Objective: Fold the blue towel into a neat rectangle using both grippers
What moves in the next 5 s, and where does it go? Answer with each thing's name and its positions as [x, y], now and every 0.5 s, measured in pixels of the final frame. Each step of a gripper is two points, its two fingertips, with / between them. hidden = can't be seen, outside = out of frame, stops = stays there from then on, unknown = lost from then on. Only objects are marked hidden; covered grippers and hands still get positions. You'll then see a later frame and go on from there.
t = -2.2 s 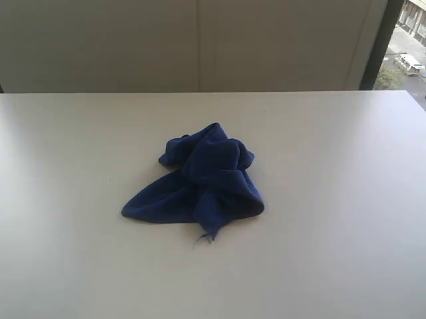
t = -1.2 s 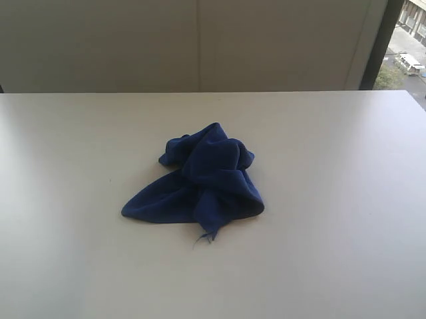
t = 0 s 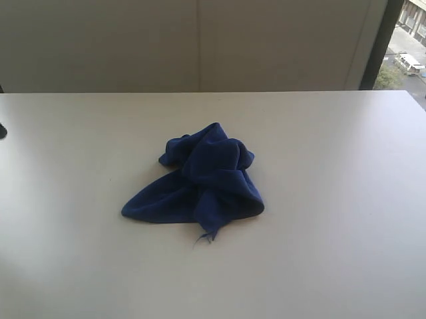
blue towel: [202, 182] [202, 182] [202, 182] [202, 182] [202, 181] [196, 146] [150, 116] [129, 110] [134, 116] [134, 116] [130, 114]
robot's left gripper: outside [208, 172]/[211, 176] [233, 166]/[233, 200] [237, 163]/[235, 196] [237, 171]/[237, 174] outside outside outside outside outside outside
robot's right gripper: outside outside outside outside outside outside outside outside [322, 191]/[324, 191] [190, 199]/[227, 183] [181, 220]/[210, 206]

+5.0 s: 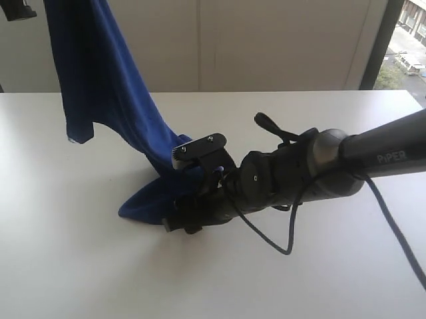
blue towel: [130, 114] [128, 111] [167, 119] [191, 130] [193, 131] [197, 128] [207, 133] [203, 160] [195, 190] [194, 196] [194, 196]
robot's left gripper: outside outside outside outside outside outside outside outside [65, 80]/[67, 83] [74, 77]/[99, 103] [86, 44]/[104, 55]
robot's right gripper: [180, 219]/[211, 204] [203, 208]/[204, 207] [305, 115]/[305, 115] [397, 69]/[398, 69] [420, 43]/[421, 43] [395, 40]/[395, 39] [412, 5]/[413, 5] [378, 65]/[378, 65] [311, 103]/[311, 102] [292, 119]/[310, 98] [333, 105]/[347, 95]

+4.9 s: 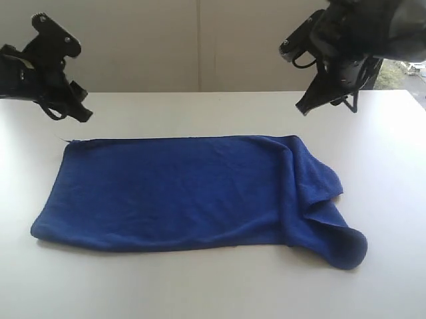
blue towel: [194, 196] [194, 196] [191, 198] [188, 202] [184, 206] [194, 205] stops
robot's left gripper: [65, 29]/[94, 47] [210, 138]/[212, 139] [179, 178]/[180, 180] [143, 191]/[144, 193] [142, 192]/[143, 193] [142, 192]/[143, 193] [145, 191]/[146, 192] stops
robot's right gripper: [335, 99]/[352, 85] [352, 141]/[352, 141] [332, 165]/[351, 165] [319, 177]/[337, 177] [322, 178]/[323, 178] [331, 144]/[348, 138] [335, 158]/[336, 157] [332, 179]/[332, 179] [335, 146]/[335, 146] [343, 166]/[343, 166] [347, 153]/[347, 153]

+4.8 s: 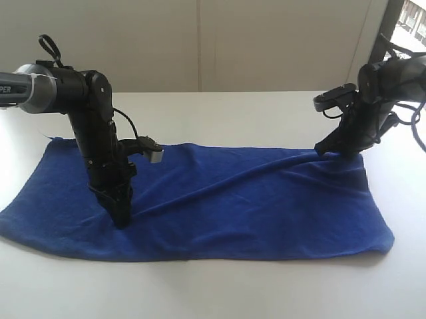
robot's left gripper: [146, 190]/[147, 191] [150, 187]/[151, 189] [124, 91]/[138, 103] [81, 109]/[82, 110] [80, 109]/[82, 110] [77, 111]/[79, 112] [72, 103]/[74, 104] [28, 122]/[30, 122] outside outside outside
robot's right gripper: [349, 158]/[349, 158] [340, 150]/[355, 144] [360, 100]/[370, 97] [376, 217]/[376, 217] [374, 251]/[374, 251] [399, 276]/[399, 276] [385, 232]/[385, 231] [222, 193]/[222, 193] [71, 234]/[86, 210] [42, 274]/[58, 248] [56, 253]/[60, 247]

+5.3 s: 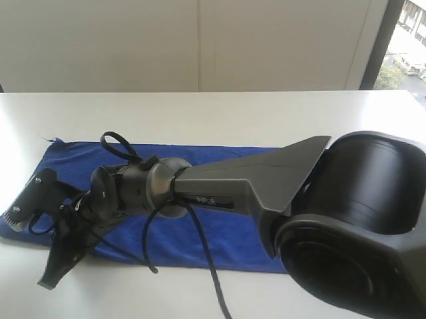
blue towel: [204, 208] [223, 206] [234, 205] stops
robot's left gripper: outside outside outside [41, 198]/[57, 186] [36, 200]/[57, 186] [66, 169]/[82, 153] [72, 135]/[88, 120] [59, 153]/[76, 142] [62, 168]/[82, 159] [66, 161]/[87, 153] [71, 162]/[88, 156]
robot's right gripper: [61, 248]/[63, 244] [87, 183]/[87, 183] [121, 186]/[137, 177] [155, 138]/[175, 127] [180, 154]/[194, 147] [180, 155]/[194, 148] [182, 156]/[196, 148] [185, 158]/[199, 150] stops

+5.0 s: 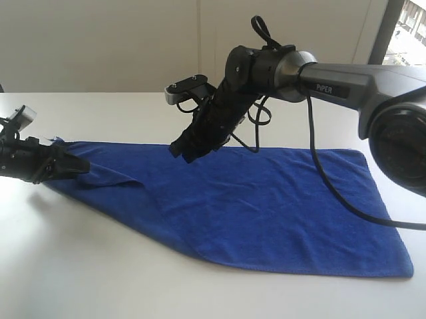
blue towel: [236, 204] [217, 209] [201, 213] [201, 214] [200, 214] [200, 214] [201, 215] [202, 215] [202, 215] [210, 215] [219, 215]
robot's left gripper: [71, 162]/[88, 156] [46, 166]/[49, 165] outside outside/[10, 154] [65, 124]/[67, 124] [64, 127]/[66, 128] [61, 124]/[63, 125] [58, 109]/[60, 110] [33, 50]/[35, 51] [22, 54]/[25, 54] [21, 63]/[23, 63]
robot's right gripper: [186, 160]/[200, 152] [187, 158]/[201, 150] [189, 159]/[200, 153] [246, 140]/[247, 139] [317, 181]/[317, 181] [354, 261]/[355, 261] [366, 268]/[367, 268] [348, 194]/[348, 194] [364, 195]/[364, 195] [380, 200]/[380, 200] [420, 201]/[420, 201]

